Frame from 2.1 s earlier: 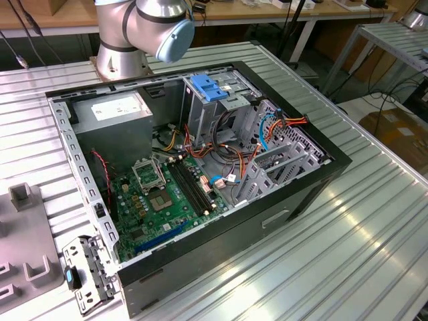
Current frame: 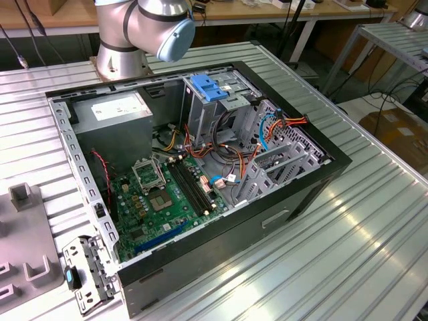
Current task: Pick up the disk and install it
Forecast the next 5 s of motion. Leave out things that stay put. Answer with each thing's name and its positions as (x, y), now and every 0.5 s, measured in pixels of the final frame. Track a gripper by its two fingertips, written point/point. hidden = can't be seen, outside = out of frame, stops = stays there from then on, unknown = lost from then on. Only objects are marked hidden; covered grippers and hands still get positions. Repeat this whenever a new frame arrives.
hard disk in blue caddy: hidden hidden (1, 107) (2, 103) (3, 93) (5, 83) (8, 72) (11, 64) (15, 61) (19, 62) (23, 63)

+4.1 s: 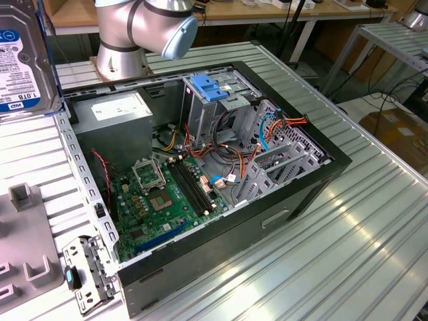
hard disk in blue caddy: (16, 61) (20, 62) (24, 63) (28, 64) (32, 66) (36, 67) (46, 65) (59, 63) (74, 62) (83, 62) (90, 64)
gripper: outside outside outside outside outside outside (8, 45)/(12, 58) (20, 43)/(25, 56) (35, 42)/(41, 54) (54, 41)/(60, 53) (60, 44)/(67, 57)

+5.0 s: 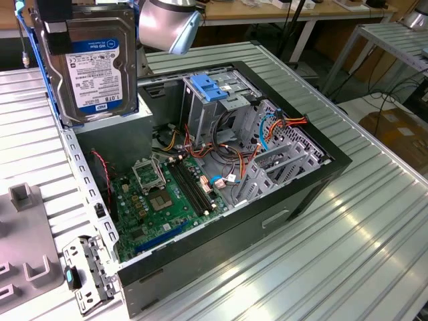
hard disk in blue caddy: (90, 64) (107, 65) (123, 66) (135, 64) (148, 63) (155, 62) (155, 62) (156, 63) (157, 64) (159, 66) (160, 67)
gripper: (60, 44)/(67, 57) (78, 47)/(85, 59) (101, 45)/(109, 57) (115, 44)/(124, 55) (131, 42)/(140, 53) (132, 42)/(141, 53) (133, 42)/(141, 53) (133, 43)/(142, 54) (134, 44)/(143, 55) (135, 45)/(144, 57) (136, 47)/(146, 58)

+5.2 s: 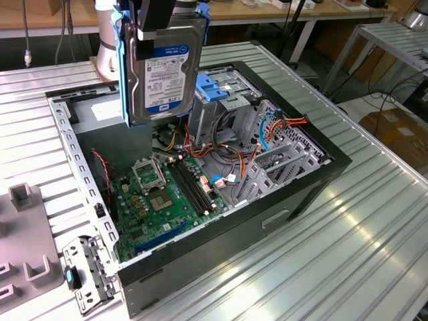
hard disk in blue caddy: (160, 68) (163, 70) (165, 72) (168, 75) (172, 79) (175, 82) (177, 84) (178, 85) (180, 85) (185, 85) (191, 84)
gripper: (137, 47)/(146, 59) (139, 50)/(148, 61) (141, 52)/(151, 64) (144, 56)/(154, 68) (148, 59)/(158, 72) (151, 62)/(161, 75) (153, 64)/(163, 77) (153, 65)/(164, 78) (154, 65)/(164, 78) stops

